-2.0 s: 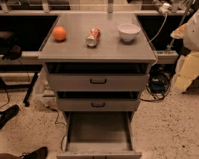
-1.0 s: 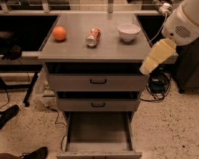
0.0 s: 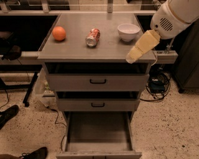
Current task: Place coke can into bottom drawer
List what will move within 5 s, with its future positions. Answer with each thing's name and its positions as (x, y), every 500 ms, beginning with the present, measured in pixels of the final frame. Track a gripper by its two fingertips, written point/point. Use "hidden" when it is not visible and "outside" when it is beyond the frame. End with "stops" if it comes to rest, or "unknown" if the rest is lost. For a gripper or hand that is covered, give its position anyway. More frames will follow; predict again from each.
robot gripper with yellow fingers: (129, 60)/(154, 27) (117, 54)/(144, 25) (99, 46)/(128, 23) (87, 44)/(117, 24) (83, 43)/(113, 26) (80, 42)/(112, 30) (78, 42)/(113, 34) (79, 40)/(113, 35) (79, 38)/(113, 37) (79, 37)/(113, 37) (79, 35)/(113, 37)

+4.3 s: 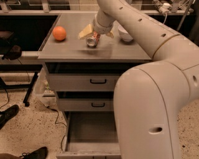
red coke can: (93, 38) (93, 38) (93, 38) (93, 37) (91, 37) (94, 36) (97, 35) (101, 32) (101, 40) (99, 59) (95, 73)
robot gripper with yellow fingers: (79, 38)/(113, 37) (79, 36)/(113, 37) (77, 35)/(111, 37) (77, 34)/(106, 36) (80, 36)/(98, 36) (85, 34)/(101, 35) (89, 33)/(104, 34) (93, 28)/(109, 30) (93, 36)/(108, 37) (92, 55)/(104, 56) (90, 70)/(99, 70)

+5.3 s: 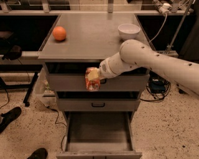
red coke can: (93, 79) (89, 87) (88, 101) (89, 113) (90, 114) (92, 115) (95, 117) (100, 121) (101, 125) (103, 129) (104, 133)
robot gripper with yellow fingers: (88, 77)/(95, 76) (85, 86)/(92, 84) (84, 102)/(91, 99) (84, 114)/(91, 111) (85, 115)/(93, 112) (88, 117)/(95, 113) (92, 118)/(98, 115) (97, 121)/(102, 119) (99, 125)/(104, 123) (100, 129)/(105, 127) (102, 132)/(106, 130)

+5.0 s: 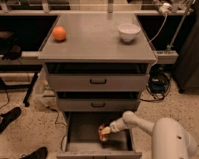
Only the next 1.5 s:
red coke can: (104, 133) (103, 136) (104, 139) (103, 140)
robot gripper with yellow fingers: (102, 132)/(106, 130) (101, 135)/(105, 133) (102, 138)/(106, 135) (101, 140)/(105, 136)

